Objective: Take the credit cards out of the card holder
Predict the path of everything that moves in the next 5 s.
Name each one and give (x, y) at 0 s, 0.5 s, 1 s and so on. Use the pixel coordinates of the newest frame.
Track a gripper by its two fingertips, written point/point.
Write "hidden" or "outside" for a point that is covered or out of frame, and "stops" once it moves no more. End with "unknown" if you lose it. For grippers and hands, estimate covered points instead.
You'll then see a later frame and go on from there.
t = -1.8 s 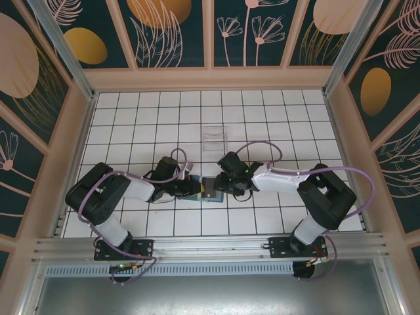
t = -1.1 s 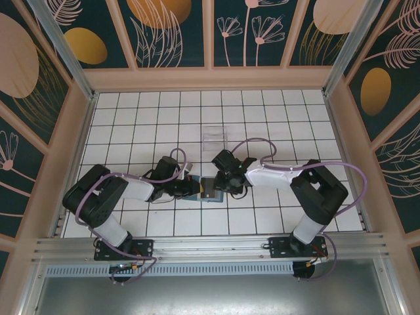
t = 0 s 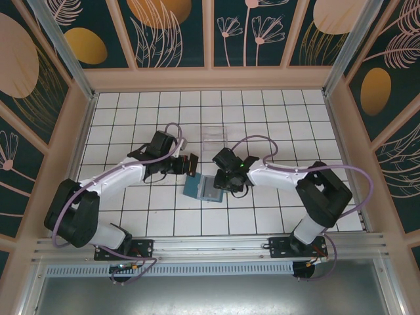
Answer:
first black credit card: (192, 165) (201, 142) (208, 132) (212, 135) (214, 139) (214, 137) (214, 136) (214, 136) (214, 142) (214, 145) (214, 145)
robot's left gripper: (188, 167)/(189, 167) (195, 142)/(195, 142) (203, 130)/(203, 130) (211, 130)/(211, 131) (210, 137)/(210, 138) (211, 135)/(211, 135) (211, 134)/(211, 135) (211, 134)/(211, 135) (212, 141)/(212, 141) (212, 142)/(212, 146) (213, 138)/(213, 146)
robot's right gripper: (219, 184)/(227, 186) (233, 166)/(240, 169) (245, 159)/(252, 162) (247, 157)/(254, 160) (249, 157)/(255, 160) stops

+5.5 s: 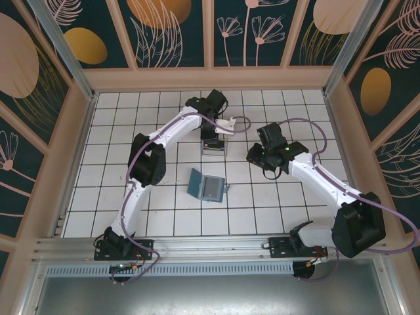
robot's left gripper: (213, 131)/(213, 140) (214, 131)/(214, 140) (214, 120)/(216, 129) (200, 112)/(209, 119) (201, 142)/(209, 142) (213, 175)/(219, 174) (218, 185)/(222, 185) (219, 189)/(223, 188) (215, 189)/(219, 189) (209, 187)/(214, 187) (205, 184)/(212, 184)
robot's right gripper: (251, 157)/(257, 160) (251, 157)/(257, 160) (247, 157)/(253, 160) (227, 166)/(235, 169) (224, 181)/(232, 183) (228, 187)/(234, 188) (230, 190)/(236, 192) stops

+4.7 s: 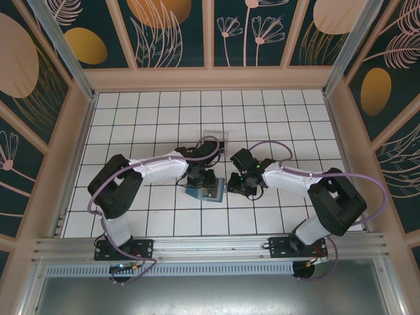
robot's left gripper: (206, 186)/(212, 186) (204, 183)/(211, 184) (195, 182)/(203, 184) (187, 183)/(194, 185) (183, 188)/(189, 189) (191, 172)/(197, 172) (207, 178)/(211, 177) (204, 184)/(208, 184) (201, 186)/(206, 186) (198, 185)/(202, 184) (202, 179)/(206, 179)

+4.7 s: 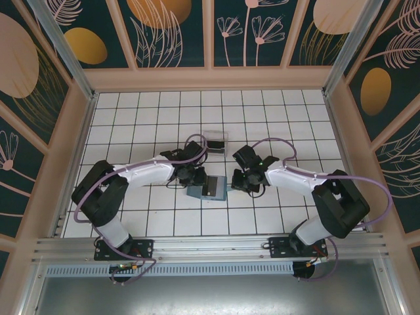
second black credit card: (210, 186) (210, 186) (209, 186) (209, 186) (209, 186) (210, 186) (211, 186) (210, 186) (207, 185) (204, 184) (200, 180)
robot's right gripper: (236, 186)/(239, 187) (234, 182)/(239, 183) (228, 179)/(233, 180) (221, 183)/(229, 185) stops

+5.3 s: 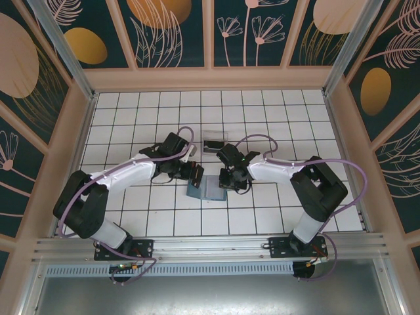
second black credit card: (197, 175) (199, 158) (203, 144) (209, 136) (213, 139) (214, 142) stops
robot's left gripper: (194, 175)/(195, 175) (195, 157)/(195, 157) (198, 144)/(198, 145) (206, 134)/(206, 135) (212, 136)/(212, 137) (212, 140)/(212, 140) (214, 143)/(214, 144) (213, 136)/(213, 144) (213, 134)/(214, 142) (211, 124)/(216, 131) (218, 134)/(224, 135)
robot's right gripper: (224, 186)/(228, 187) (226, 176)/(231, 177) (233, 170)/(238, 171) (239, 168)/(244, 169) (244, 170)/(249, 172) (244, 170)/(249, 171) (246, 172)/(251, 173) (246, 172)/(251, 173) (245, 172)/(250, 174) (239, 172)/(244, 174) (236, 172)/(241, 174)

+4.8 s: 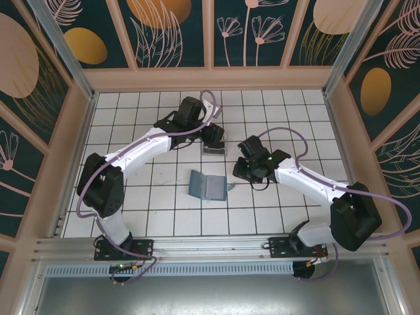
robot's left gripper: (215, 129)/(222, 133) (216, 147)/(222, 146) (215, 169)/(221, 167) (221, 177)/(224, 176) (222, 188)/(225, 187) (220, 188)/(223, 187) (214, 187)/(220, 186) (208, 186)/(215, 186) (202, 183)/(209, 183) (195, 181)/(202, 182) (185, 185)/(193, 187)
robot's right gripper: (237, 172)/(243, 174) (234, 173)/(240, 175) (232, 179)/(238, 181) (234, 184)/(239, 185) stops

